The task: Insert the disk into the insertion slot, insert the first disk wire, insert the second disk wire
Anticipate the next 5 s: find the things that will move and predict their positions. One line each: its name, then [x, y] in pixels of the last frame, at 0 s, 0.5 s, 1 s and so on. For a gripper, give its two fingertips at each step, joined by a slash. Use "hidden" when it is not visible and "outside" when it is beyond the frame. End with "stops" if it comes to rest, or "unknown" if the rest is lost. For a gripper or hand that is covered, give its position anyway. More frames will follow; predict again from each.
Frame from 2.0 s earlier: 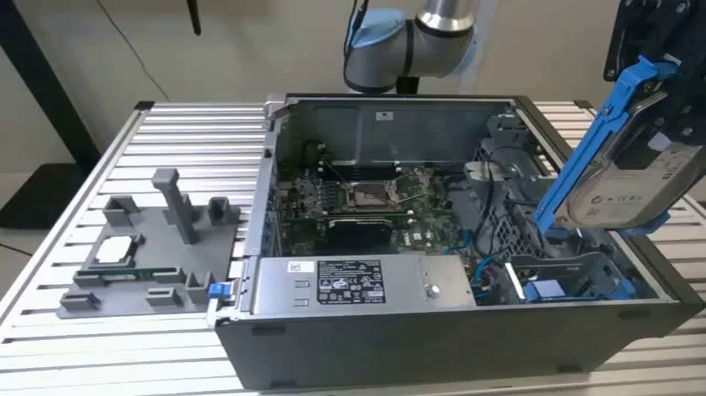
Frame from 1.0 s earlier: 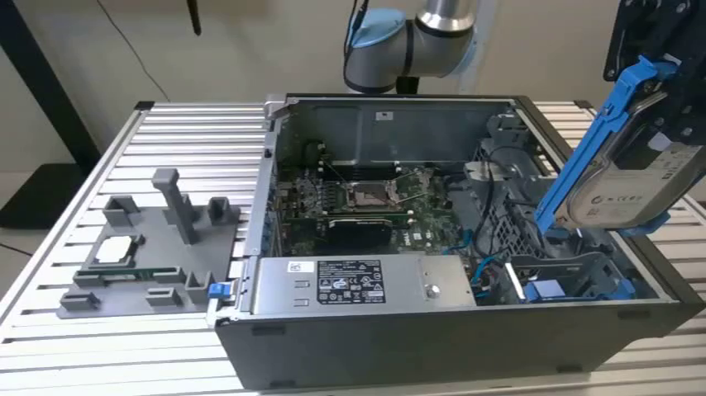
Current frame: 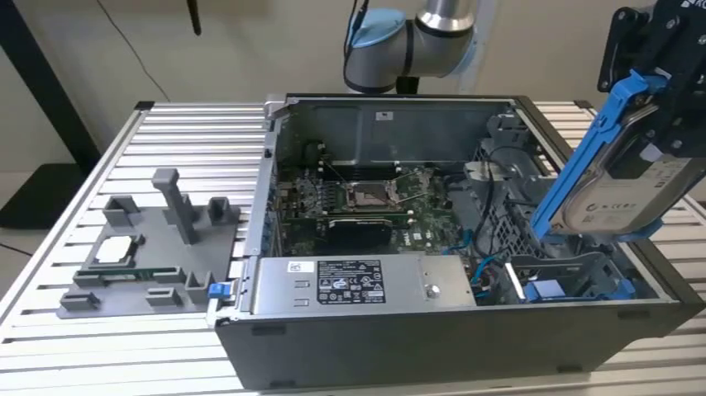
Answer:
hard disk in blue caddy: [625, 167] [620, 176] [615, 185] [610, 194] [604, 202] [604, 204] [603, 205] [602, 207] [601, 210] [599, 212] [598, 216]
gripper: [610, 165]/[610, 165] [605, 174]/[605, 174] [599, 182]/[599, 182] [594, 190]/[594, 190] [589, 197]/[589, 197] [588, 199]/[588, 199] [588, 200]/[588, 200] [586, 202]/[586, 202] [584, 205]/[584, 205] stops

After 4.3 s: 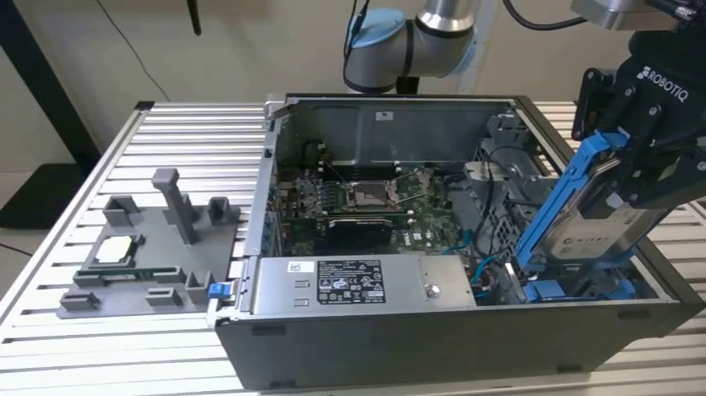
hard disk in blue caddy: [600, 211] [599, 214] [597, 217] [595, 221] [594, 224] [591, 229] [587, 234] [582, 240] [579, 245] [577, 250] [575, 254]
gripper: [584, 206]/[584, 206] [583, 207]/[583, 207] [581, 209]/[581, 209] [580, 212]/[580, 212] [579, 217]/[579, 217] [578, 222]/[578, 222] [573, 228]/[573, 228] [569, 234]/[569, 234] stops

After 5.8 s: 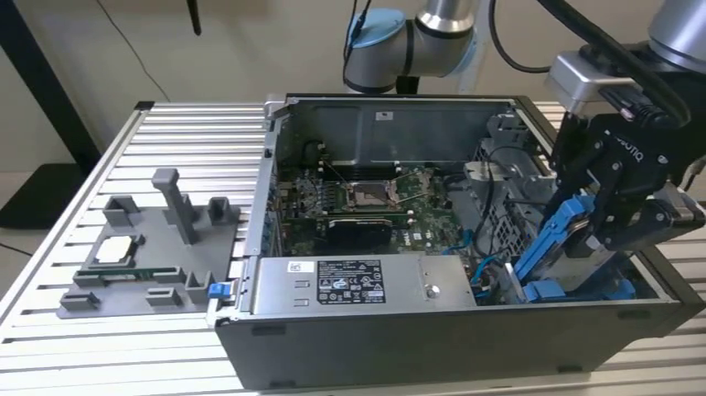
hard disk in blue caddy: [575, 255] [572, 254] [570, 253] [567, 252] [564, 262] [560, 271] [557, 281] [555, 287] stops
gripper: [548, 195]/[593, 264] [546, 192]/[590, 260] [559, 231]/[559, 231] [558, 230]/[558, 230] [545, 189]/[588, 257] [548, 185]/[592, 252] [551, 179]/[595, 246] [547, 175]/[591, 240] stops

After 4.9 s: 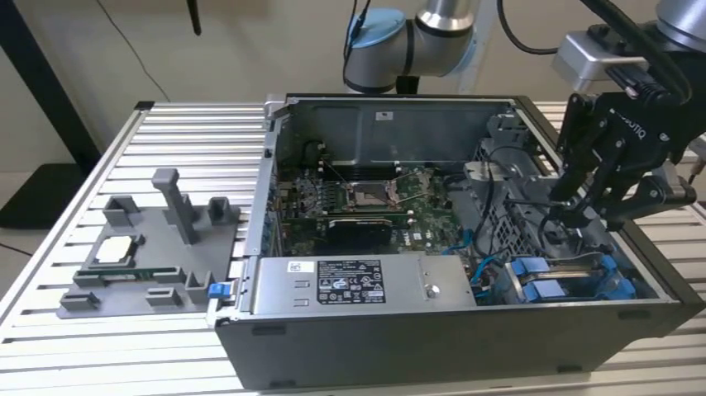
gripper: [552, 174]/[593, 238] [549, 173]/[588, 237] [548, 172]/[587, 237] [548, 173]/[587, 237] [547, 173]/[586, 238] [547, 174]/[585, 238] [547, 174]/[585, 238] [558, 212]/[558, 212] stops

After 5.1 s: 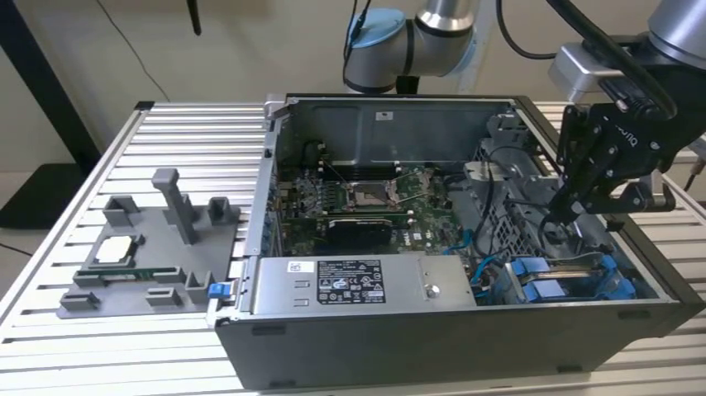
black disk wire: [541, 211] [542, 213] [544, 215] [548, 217] [551, 218] stops
gripper: [559, 214]/[559, 214] [564, 219]/[564, 219] [571, 226]/[571, 226] [578, 235]/[578, 235] [585, 243]/[585, 243] [587, 245]/[587, 245] [587, 245]/[587, 245] [587, 246]/[587, 246] stops

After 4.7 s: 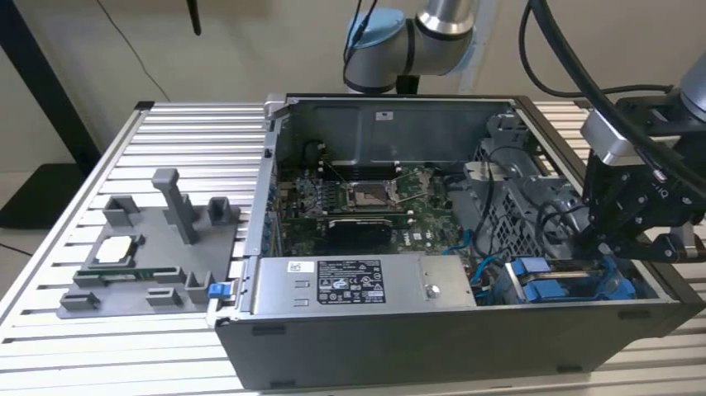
gripper: [585, 252]/[585, 252] [586, 251]/[586, 251] [585, 253]/[585, 253] [585, 254]/[585, 254] [585, 255]/[585, 255] [585, 256]/[585, 256] [584, 258]/[584, 258] [577, 246]/[592, 272] [573, 217]/[614, 286] [579, 208]/[622, 277] [586, 197]/[632, 267]

